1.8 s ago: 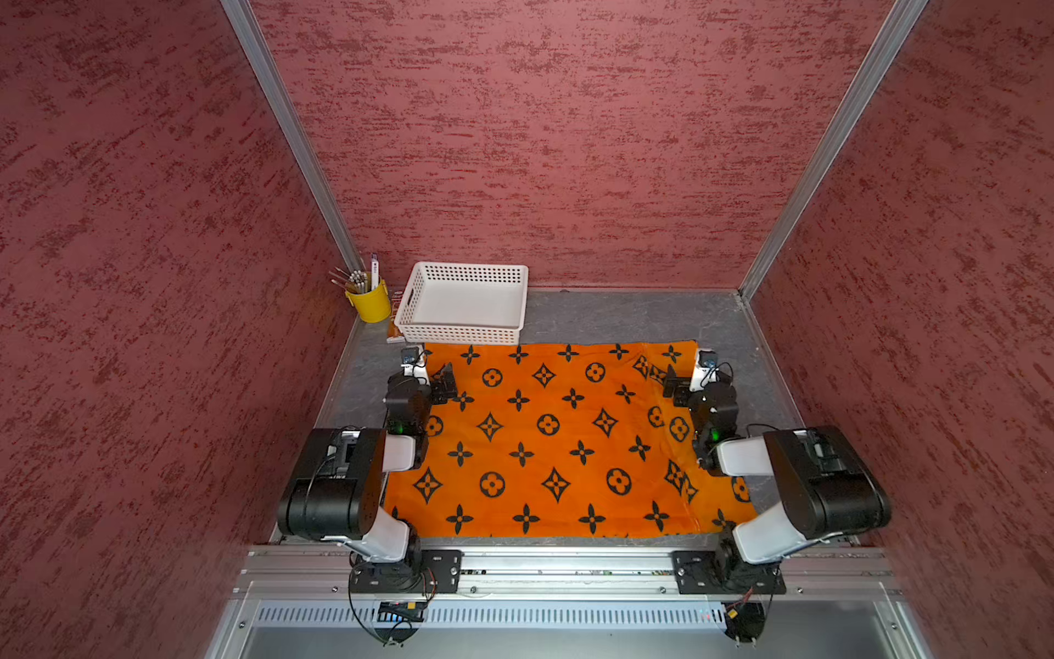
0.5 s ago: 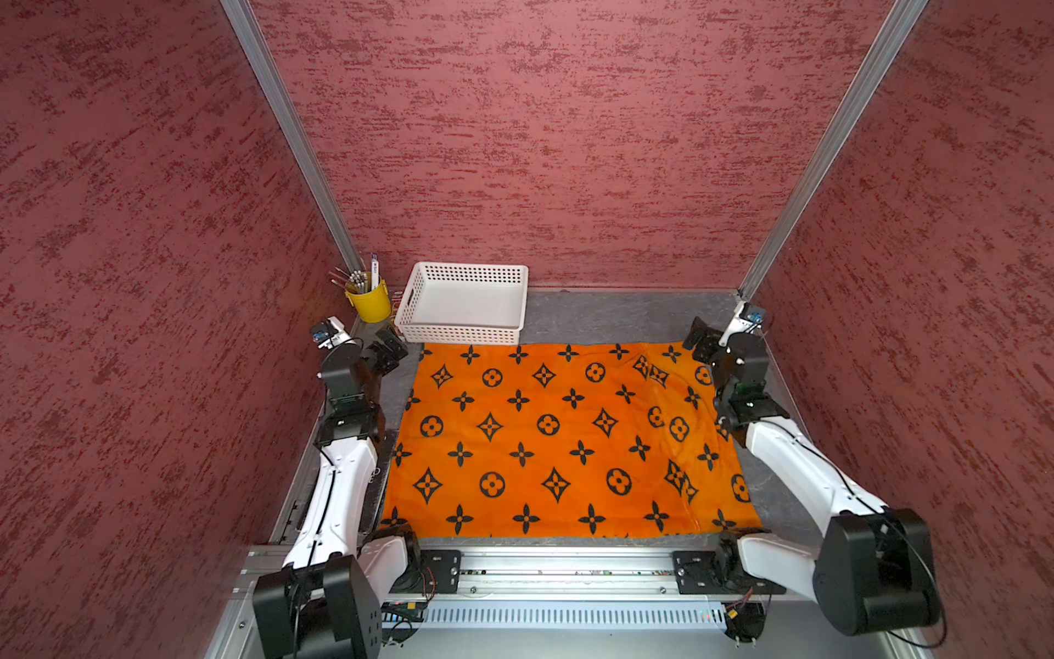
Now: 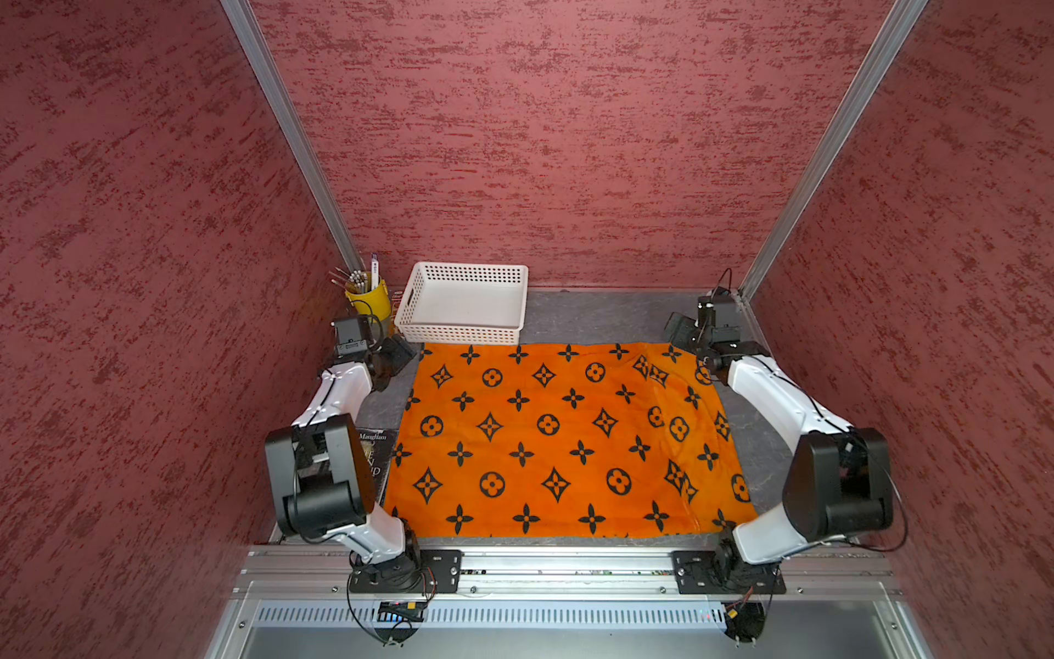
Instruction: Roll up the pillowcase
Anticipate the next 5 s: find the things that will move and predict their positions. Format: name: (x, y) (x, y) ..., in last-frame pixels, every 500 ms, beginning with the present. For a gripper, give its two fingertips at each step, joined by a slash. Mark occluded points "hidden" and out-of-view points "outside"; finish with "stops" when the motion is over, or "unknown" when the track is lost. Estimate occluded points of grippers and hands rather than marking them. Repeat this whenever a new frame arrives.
orange patterned pillowcase: (565, 438) (565, 438) (565, 438) (565, 438) (565, 438) (565, 438) (565, 436) (564, 412) (560, 367) (562, 387) (564, 404)
robot's left gripper: (392, 371)/(412, 349) (415, 359)/(427, 347) (423, 352)/(432, 345) (427, 350)/(428, 349) (426, 350)/(427, 350) (426, 350)/(427, 350) (424, 349)/(424, 348) (407, 323)/(407, 323) (401, 288)/(402, 288) (389, 335)/(390, 334) (385, 375)/(386, 374)
robot's right gripper: (669, 324)/(706, 339) (665, 337)/(701, 351) (663, 334)/(699, 348) (684, 338)/(704, 350) (684, 336)/(701, 345) (688, 340)/(707, 349) (700, 350)/(701, 350) (717, 308)/(718, 309) (717, 275)/(718, 275) (735, 319)/(736, 320) (744, 365)/(744, 366)

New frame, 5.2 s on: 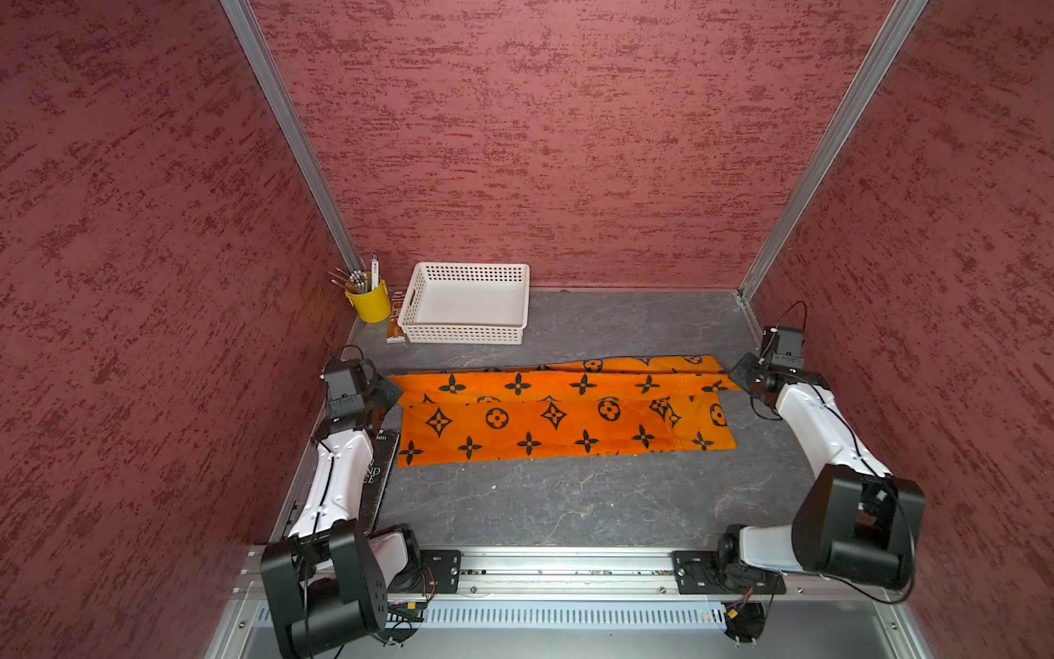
robot's left gripper: (387, 388)/(388, 387) (385, 408)/(386, 407) (384, 418)/(384, 417) (387, 431)/(388, 430) (382, 439)/(400, 415) (392, 428)/(413, 404) (427, 433)/(445, 416) (414, 444)/(427, 429) (432, 439)/(441, 429) (430, 435)/(437, 428) (459, 420)/(461, 418)
robot's right gripper: (749, 377)/(750, 378) (754, 393)/(755, 394) (753, 405)/(754, 405) (748, 419)/(749, 420) (740, 417)/(758, 434) (727, 406)/(752, 426) (685, 403)/(714, 417) (684, 405)/(712, 418) (672, 407)/(704, 419) (651, 404)/(667, 408) (626, 428)/(630, 429)

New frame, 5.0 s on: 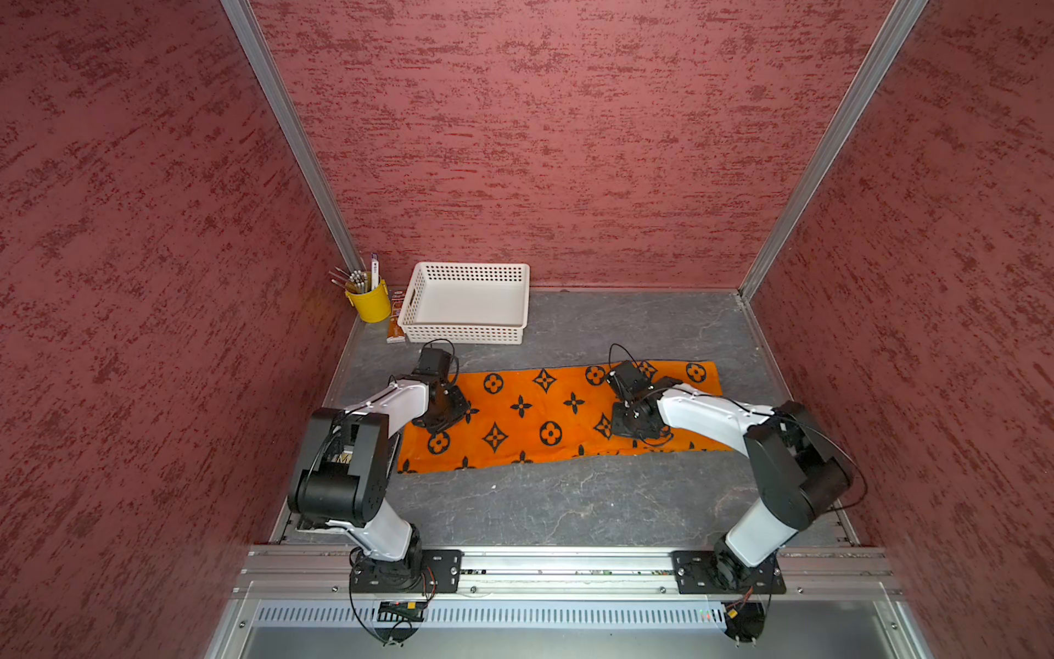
orange patterned pillowcase: (563, 414) (568, 410) (562, 411) (563, 406) (568, 386) (568, 386) (568, 386) (568, 386) (568, 386) (571, 381) (575, 375)
robot's left gripper: (459, 420)/(461, 418) (513, 465)/(515, 464) (497, 426)/(506, 423) (510, 448)/(515, 446) (500, 413)/(521, 403) (459, 467)/(486, 451) (461, 457)/(465, 455) (459, 457)/(463, 454) (444, 463)/(468, 441) (428, 456)/(454, 428) (455, 466)/(481, 452)
robot's right gripper: (626, 428)/(630, 429) (625, 365)/(632, 367) (601, 366)/(613, 368) (598, 379)/(609, 380) (594, 347)/(613, 348) (562, 373)/(589, 366) (522, 459)/(544, 434) (506, 498)/(513, 477) (505, 485)/(506, 483) (505, 476)/(505, 475) (520, 447)/(521, 446)

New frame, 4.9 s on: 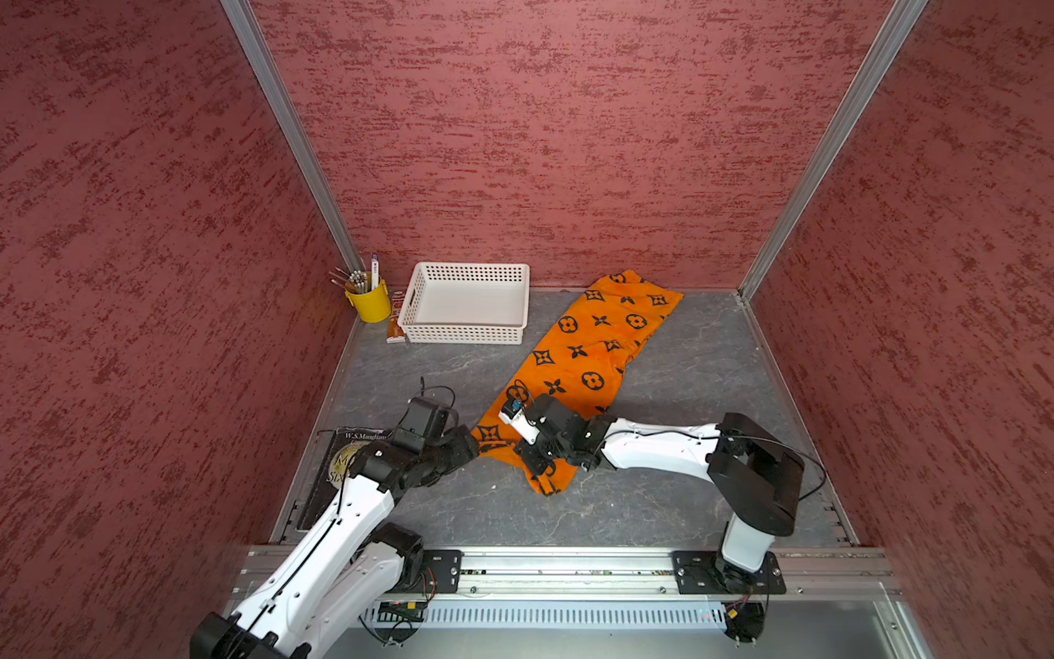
robot's left gripper: (449, 462)/(477, 445) (474, 452)/(485, 447) (487, 425)/(495, 421) stops
robot's right gripper: (516, 450)/(516, 450) (527, 449)/(527, 449) (530, 443)/(531, 443) (533, 442)/(534, 441) (531, 451)/(550, 436) (538, 480)/(564, 452) (532, 482)/(561, 451) (567, 466)/(594, 443) (542, 457)/(557, 436) (510, 470)/(518, 449) (516, 456)/(516, 454)

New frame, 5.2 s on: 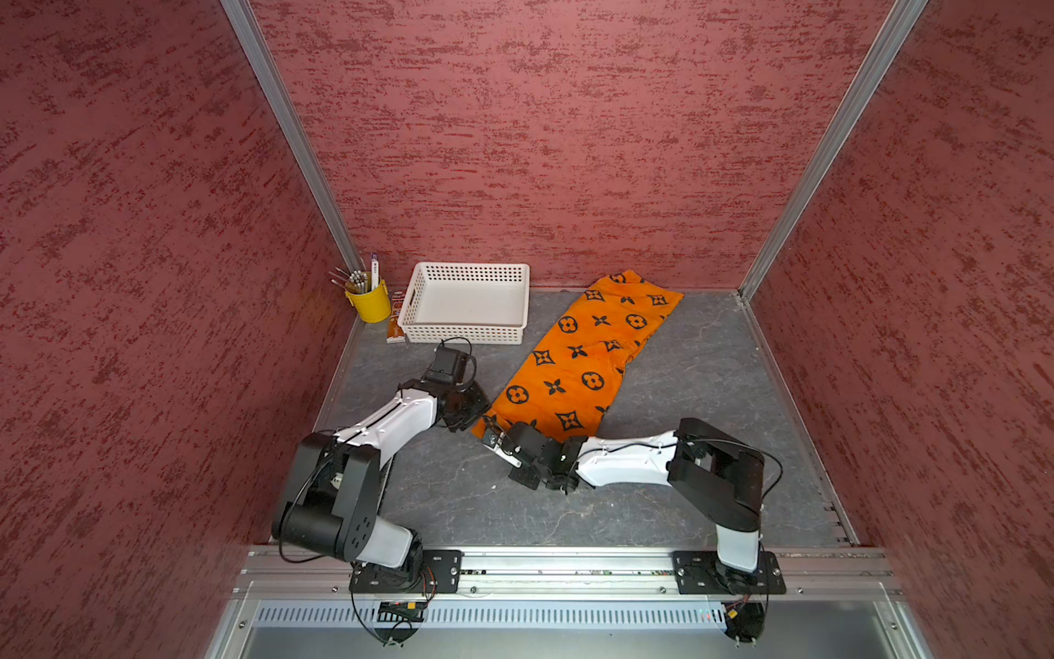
robot's left gripper: (478, 416)/(490, 405) (466, 400)/(480, 387) (484, 409)/(497, 401) (508, 410)/(518, 405) stops
robot's right gripper: (514, 457)/(515, 457) (520, 443)/(520, 442) (530, 430)/(530, 430) (537, 428)/(537, 427) (540, 421)/(556, 413) (562, 456)/(577, 444) (571, 445)/(584, 436) (541, 439)/(559, 414) (517, 447)/(527, 418) (527, 445)/(539, 416) (534, 437)/(538, 427)

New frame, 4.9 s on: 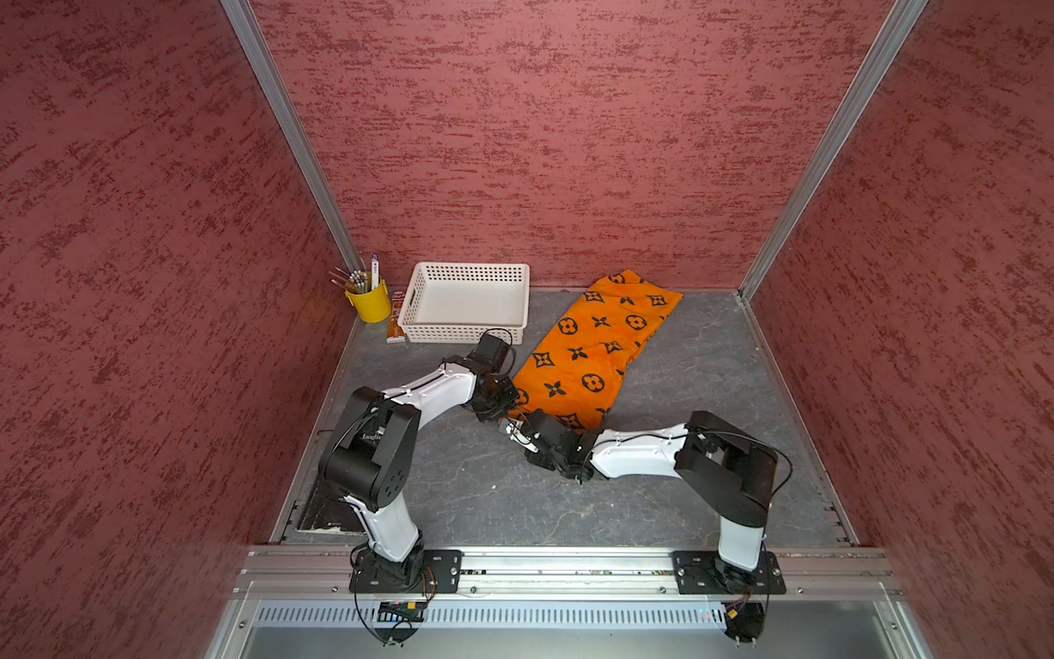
robot's left gripper: (507, 412)/(513, 408) (478, 397)/(499, 377) (493, 405)/(514, 390) (525, 398)/(540, 390) (526, 398)/(538, 390) (525, 397)/(536, 389) (523, 397)/(535, 388) (480, 370)/(496, 353) (507, 403)/(524, 393) (529, 402)/(541, 396) (528, 403)/(541, 395)
robot's right gripper: (532, 442)/(539, 425) (536, 432)/(537, 430) (544, 415)/(546, 414) (543, 409)/(553, 407) (543, 424)/(560, 403) (539, 425)/(551, 399) (549, 414)/(550, 412) (542, 436)/(543, 434) (547, 429)/(548, 429) (553, 413)/(566, 412) (541, 440)/(559, 413)

